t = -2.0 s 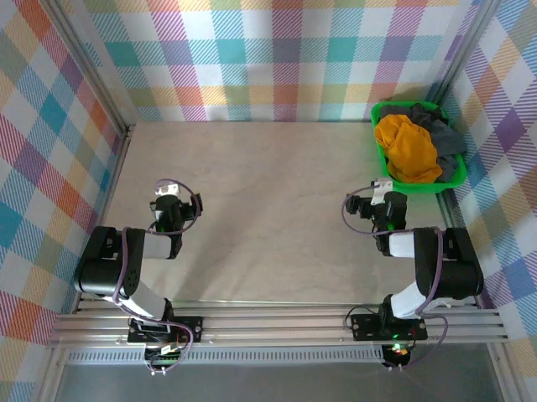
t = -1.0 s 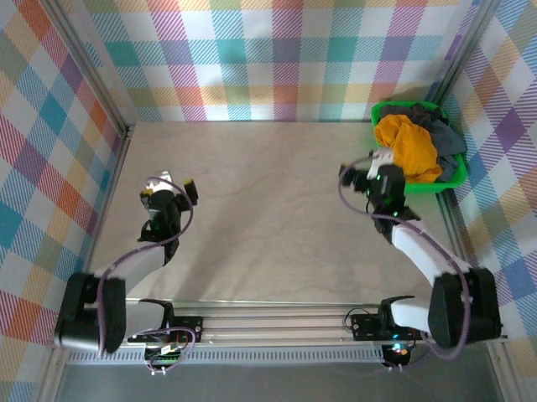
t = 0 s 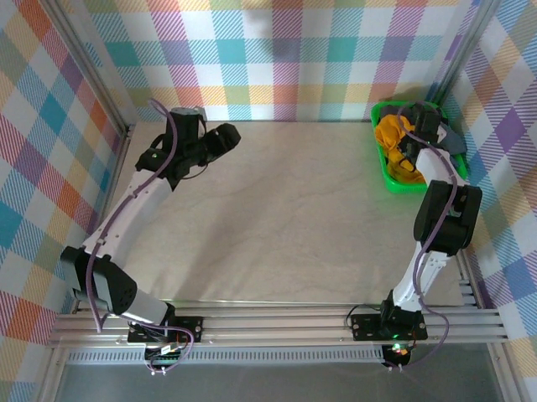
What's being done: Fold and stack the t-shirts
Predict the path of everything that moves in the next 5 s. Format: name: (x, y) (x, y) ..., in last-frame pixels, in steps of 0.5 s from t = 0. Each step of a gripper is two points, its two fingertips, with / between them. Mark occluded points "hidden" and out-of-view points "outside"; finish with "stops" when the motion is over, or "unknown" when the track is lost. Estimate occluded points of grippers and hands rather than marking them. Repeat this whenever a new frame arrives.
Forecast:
orange t-shirt: (408, 150) (386, 123) (331, 151) (268, 194) (268, 193) (268, 188) (275, 164) (284, 152) (277, 193) (276, 218) (276, 225)
robot's left gripper: (217, 147)/(235, 135) (213, 154)/(229, 144) (190, 160)/(210, 147) (210, 215)/(230, 205) (248, 246)/(263, 239) (246, 217)/(247, 217) (226, 134)/(227, 134) (184, 106)/(185, 105) (194, 153)/(196, 147) (185, 174)/(193, 159) (180, 232)/(189, 220)
robot's right gripper: (407, 146)/(412, 150) (401, 83)/(402, 83) (254, 136)/(266, 135) (308, 171)/(322, 174) (324, 213)/(339, 218) (330, 216)/(331, 216) (362, 103)/(362, 103) (417, 78)/(417, 78) (365, 125)/(365, 125) (344, 164)/(354, 172) (324, 239)/(336, 244)

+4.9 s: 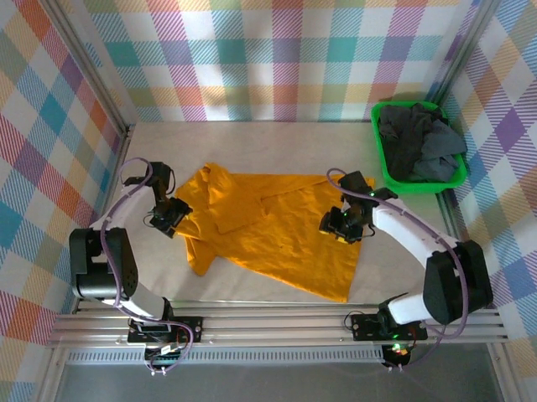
orange t-shirt: (275, 228) (279, 215) (287, 182) (287, 182) (287, 183) (284, 185) (282, 187) (281, 187) (280, 188) (272, 170) (245, 144)
robot's left gripper: (176, 232)/(186, 219) (198, 218)/(208, 208) (199, 206)/(209, 196) (211, 224)/(212, 223) (221, 213)/(222, 212) (228, 233)/(246, 218) (209, 249)/(221, 234) (213, 246)/(214, 246) (208, 243)/(209, 243) (192, 185)/(193, 184) (127, 95)/(127, 94)
robot's right gripper: (324, 230)/(336, 236) (324, 209)/(335, 215) (333, 192)/(346, 198) (336, 212)/(349, 219) (336, 208)/(349, 214) (337, 208)/(350, 215) (340, 216)/(353, 222) (357, 224)/(370, 234) (358, 227)/(369, 236) (350, 172)/(350, 172) (375, 98)/(375, 98)

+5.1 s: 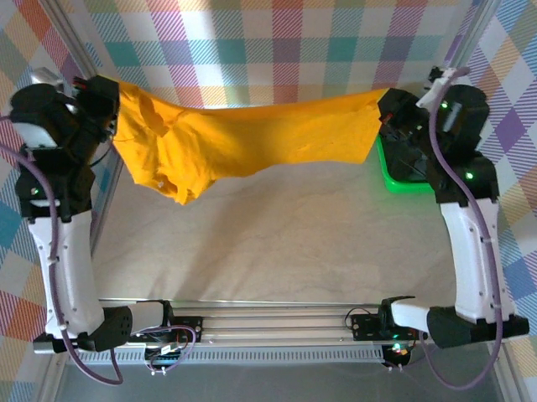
orange t-shirt: (239, 139) (242, 174) (247, 86) (266, 136) (258, 168) (258, 168) (264, 193) (264, 201) stops
robot's left gripper: (112, 81)/(112, 81) (141, 63)/(141, 63) (118, 22)/(118, 21) (172, 158)/(172, 151) (191, 192)/(195, 177) (194, 195)/(197, 188) (197, 225)/(201, 217) (196, 234)/(200, 226) (185, 228)/(191, 219) (199, 294)/(211, 285) (211, 287)/(215, 283)
robot's right gripper: (383, 93)/(383, 93) (347, 86)/(347, 86) (364, 36)/(364, 36) (384, 135)/(386, 136) (353, 184)/(365, 194) (326, 179)/(337, 185) (339, 223)/(351, 229) (343, 233)/(357, 240) (347, 215)/(361, 222) (362, 243)/(376, 253) (367, 245)/(380, 256)

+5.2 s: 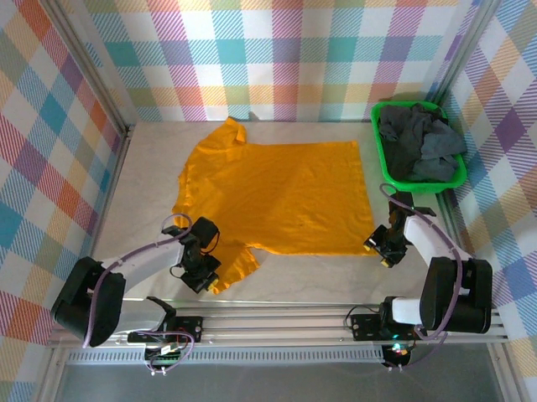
orange t-shirt: (263, 203) (263, 207) (263, 205) (266, 192) (266, 189) (266, 188) (264, 191) (256, 201) (251, 209) stops
robot's left gripper: (212, 286)/(213, 285) (202, 293)/(203, 293) (205, 264)/(206, 263) (207, 193)/(207, 193) (198, 184)/(198, 183) (197, 181)/(198, 180) (188, 209)/(197, 200) (192, 225)/(194, 223) (163, 248)/(170, 241) (211, 207)/(218, 204) (220, 205)/(227, 204)
robot's right gripper: (370, 249)/(382, 260) (374, 254)/(374, 254) (375, 248)/(375, 248) (371, 212)/(371, 212) (367, 202)/(367, 202) (363, 196)/(367, 199) (356, 203)/(365, 210) (347, 213)/(354, 217) (336, 247)/(346, 252) (312, 198)/(322, 204) (311, 198)/(320, 205)

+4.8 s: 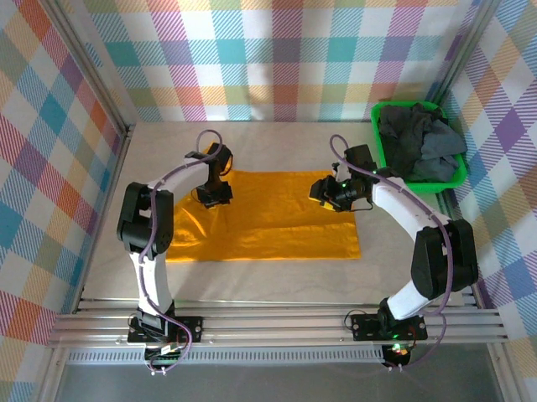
orange t-shirt: (251, 213) (251, 213) (251, 213) (251, 213) (251, 213) (251, 213) (251, 213) (251, 215) (250, 225) stops
robot's left gripper: (216, 206)/(223, 204) (220, 210)/(226, 209) (219, 210)/(224, 210) (221, 210)/(221, 210) (225, 206)/(226, 206) (232, 208)/(232, 208) (210, 220)/(223, 218) (190, 243)/(196, 240) (183, 260)/(189, 257) (190, 182)/(198, 175) (205, 158)/(211, 149)
robot's right gripper: (310, 197)/(320, 203) (310, 198)/(320, 205) (311, 199)/(320, 205) (310, 199)/(320, 205) (310, 199)/(320, 205) (310, 200)/(319, 206) (321, 221)/(330, 226) (321, 242)/(331, 245) (322, 261)/(333, 263) (321, 195)/(335, 198) (325, 181)/(338, 186)

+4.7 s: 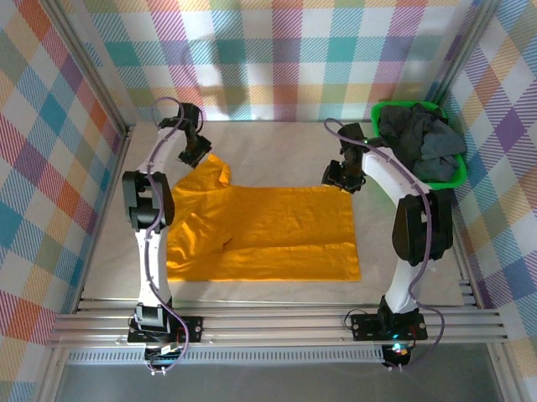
orange t-shirt: (249, 229) (249, 229) (249, 229) (249, 229) (249, 229) (250, 237) (250, 244) (250, 248) (250, 248) (251, 240) (252, 228)
robot's left gripper: (197, 163)/(204, 155) (207, 162)/(213, 153) (210, 161)/(210, 160) (208, 157)/(208, 156) (209, 158)/(209, 157) (199, 173)/(199, 173) (174, 222)/(174, 221) (166, 243)/(167, 243) (168, 263)/(171, 259) (170, 237)/(175, 229) (177, 222)/(181, 218)
robot's right gripper: (327, 184)/(340, 189) (324, 181)/(337, 186) (328, 183)/(341, 188) (342, 183)/(353, 188) (343, 186)/(349, 189) (347, 185)/(347, 185) (349, 208)/(349, 208) (354, 225)/(354, 225) (353, 232)/(362, 235) (332, 225)/(336, 227) (326, 216)/(331, 217)

